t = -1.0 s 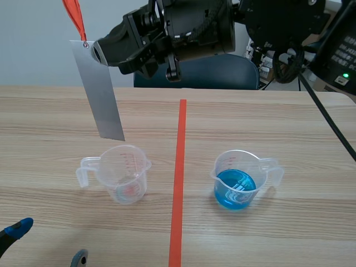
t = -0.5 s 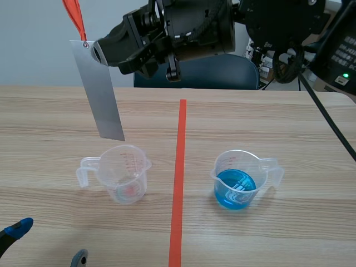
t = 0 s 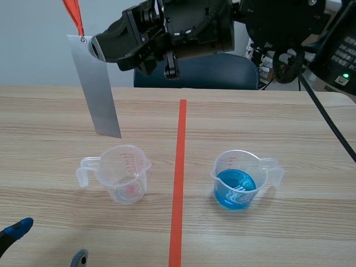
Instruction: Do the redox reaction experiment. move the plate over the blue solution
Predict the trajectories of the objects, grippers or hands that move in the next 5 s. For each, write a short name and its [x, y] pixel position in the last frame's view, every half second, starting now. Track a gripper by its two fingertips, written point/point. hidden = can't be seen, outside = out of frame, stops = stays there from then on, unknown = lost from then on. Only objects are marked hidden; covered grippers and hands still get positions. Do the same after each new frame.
metal plate with red clip: [96, 87] [139, 83] [182, 79] [216, 70] [237, 77] [245, 98] [254, 103] [263, 109] [268, 99] [271, 89] [271, 93]
robot's left gripper: [30, 226]/[78, 253] [30, 226]/[78, 253] [10, 222]/[61, 242] outside outside outside outside outside [7, 111]/[7, 111] [71, 101]/[71, 101] [117, 109]/[117, 109]
robot's right gripper: [99, 46]/[100, 46] [145, 46]/[145, 46] [197, 40]/[197, 40] [237, 32]/[237, 32] [256, 51]/[256, 50] [283, 73]/[283, 73] [307, 75]/[307, 75] [306, 64]/[306, 63] [301, 70]/[301, 69] [305, 50]/[305, 49] [305, 55]/[305, 54]

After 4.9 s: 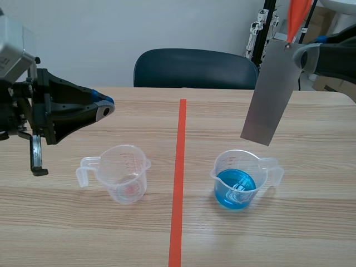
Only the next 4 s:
robot's left gripper: [109, 105]/[109, 105] [150, 125]/[150, 125] [170, 137]/[170, 137] [171, 142]/[171, 142] stops

